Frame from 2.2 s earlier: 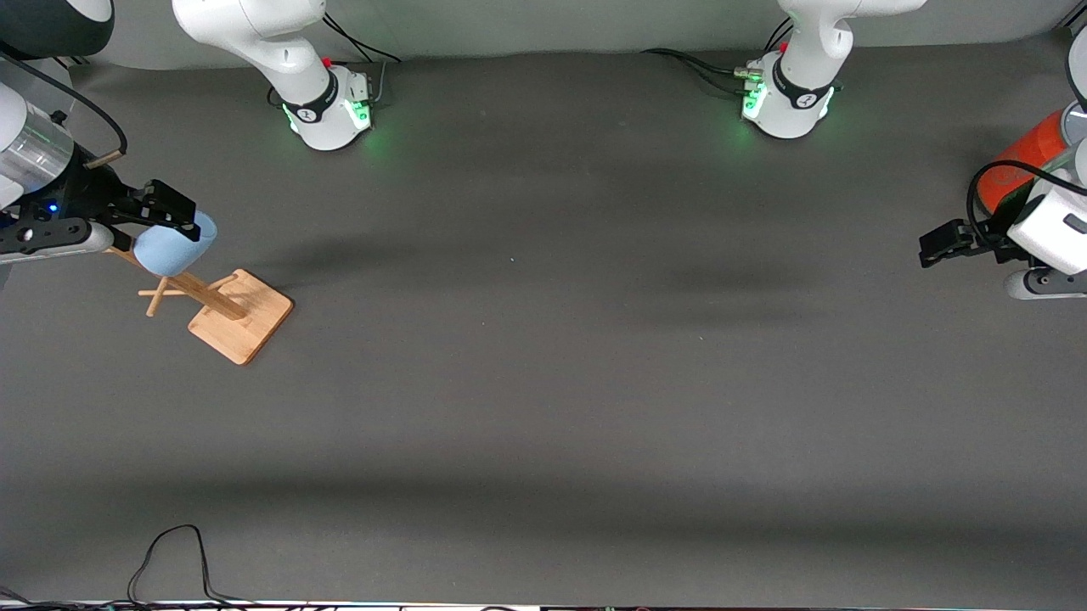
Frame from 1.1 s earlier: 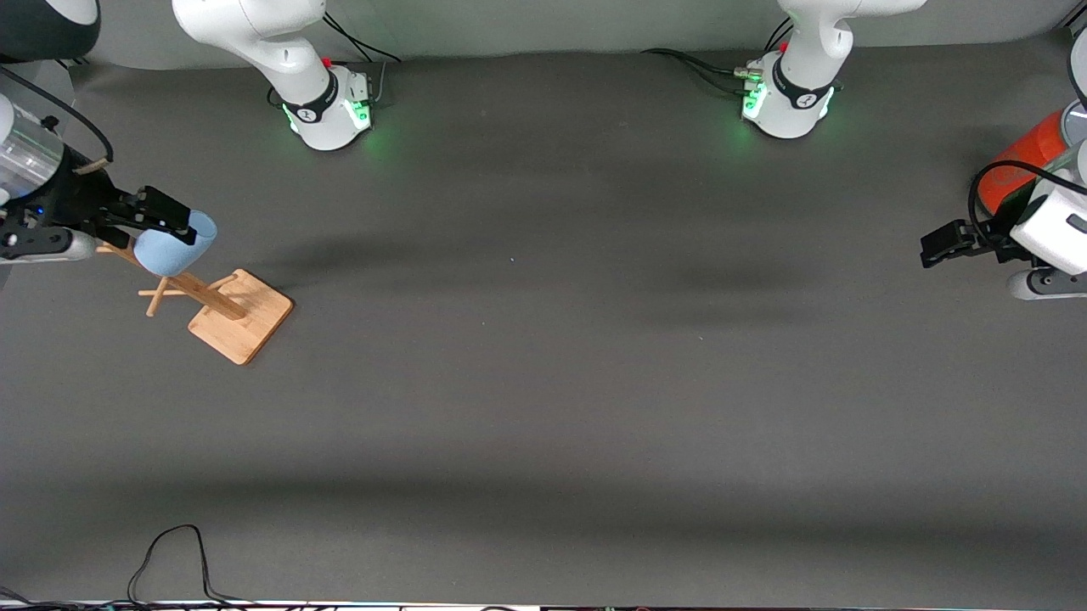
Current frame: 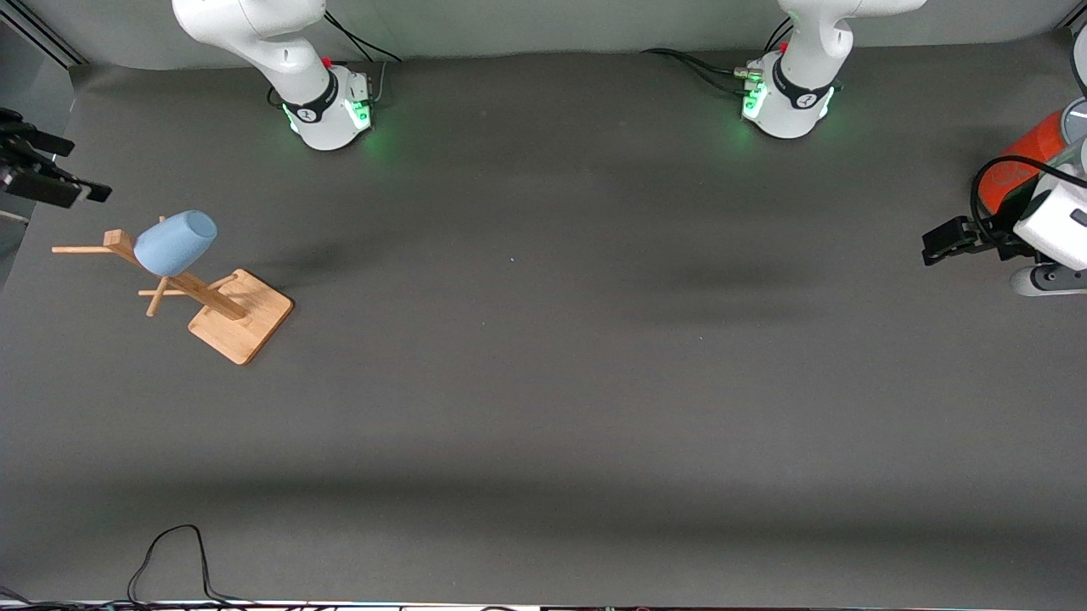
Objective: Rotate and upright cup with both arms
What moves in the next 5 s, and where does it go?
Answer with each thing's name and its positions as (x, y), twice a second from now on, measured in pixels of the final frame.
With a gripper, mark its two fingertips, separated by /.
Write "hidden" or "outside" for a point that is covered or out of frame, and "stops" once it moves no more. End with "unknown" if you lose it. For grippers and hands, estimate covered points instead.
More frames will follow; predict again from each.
light blue cup: (175, 243) (175, 243) (175, 243) (175, 243) (175, 243) (175, 243) (172, 240) (163, 231) (184, 227) (280, 258) (376, 289)
robot's right gripper: (76, 152)/(111, 195) (113, 189)/(150, 234) (140, 202)/(172, 247) (158, 214)/(186, 259) (174, 219)/(200, 263) (187, 223)/(211, 263) (183, 224)/(203, 260) (176, 214)/(196, 252) (198, 208)/(217, 249) (249, 200)/(272, 239) (364, 265)/(396, 289)

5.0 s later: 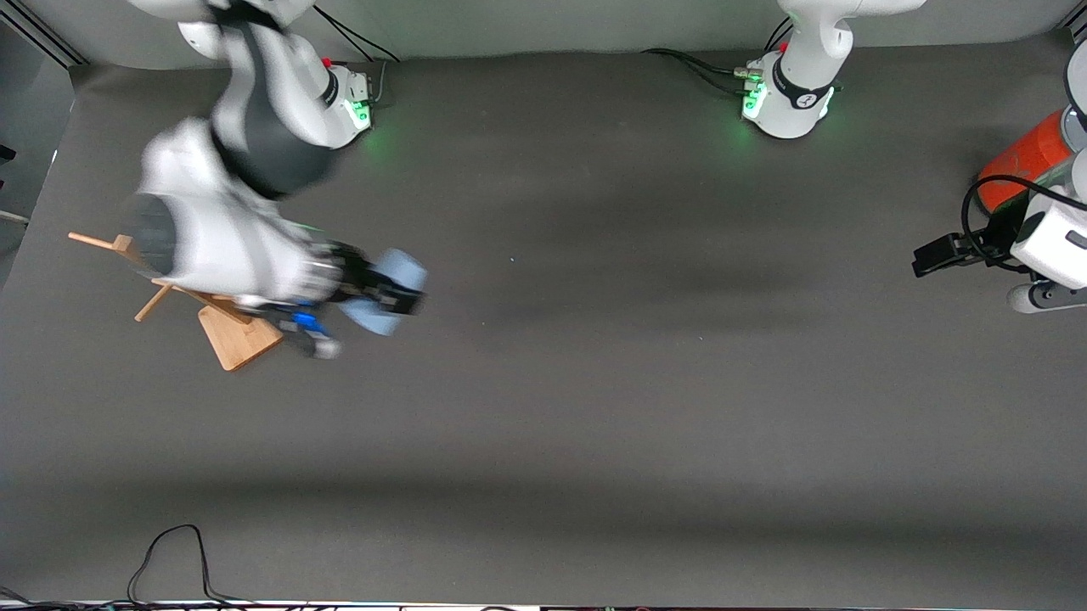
light blue cup: (384, 292) (507, 329) (572, 332) (594, 326) stops
robot's left gripper: (920, 270)/(985, 260) (916, 276)/(980, 267) (920, 276)/(984, 267) (930, 277)/(995, 266) (910, 283)/(971, 268) (794, 321)/(846, 287) (682, 346)/(719, 306) (597, 375)/(619, 332) (571, 347)/(595, 308) (591, 316)/(609, 288) (601, 296)/(605, 290)
robot's right gripper: (378, 271)/(411, 295) (500, 320)/(534, 339) (563, 326)/(591, 345) (587, 318)/(614, 336) (574, 311)/(609, 335) (521, 295)/(564, 318) (363, 286)/(414, 301) (186, 264)/(243, 269) (149, 256)/(211, 258) (144, 252)/(206, 254) (121, 243)/(183, 242)

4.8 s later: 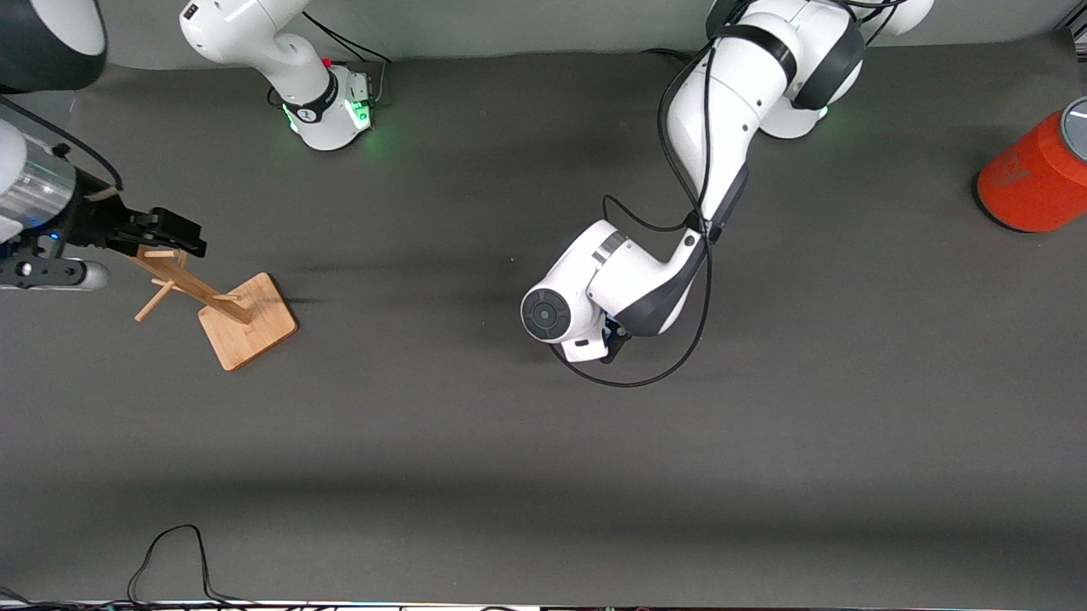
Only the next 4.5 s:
light blue cup: (593, 326) (586, 310) hidden hidden hidden hidden hidden (542, 305) stops
robot's left gripper: (600, 302)/(606, 292) (590, 286)/(593, 283) (565, 287)/(569, 285) (532, 311)/(537, 310) (553, 305)/(558, 303) (540, 299)/(571, 292) (550, 284)/(599, 271) (696, 330)/(750, 301) (854, 290)/(925, 278) (936, 222)/(1011, 224)
robot's right gripper: (139, 250)/(201, 251) (102, 232)/(166, 226) (127, 236)/(190, 227) (131, 238)/(192, 229) (124, 239)/(185, 230) (102, 238)/(163, 233) (83, 237)/(146, 233) (91, 240)/(156, 234) (116, 235)/(182, 223) (116, 234)/(182, 223)

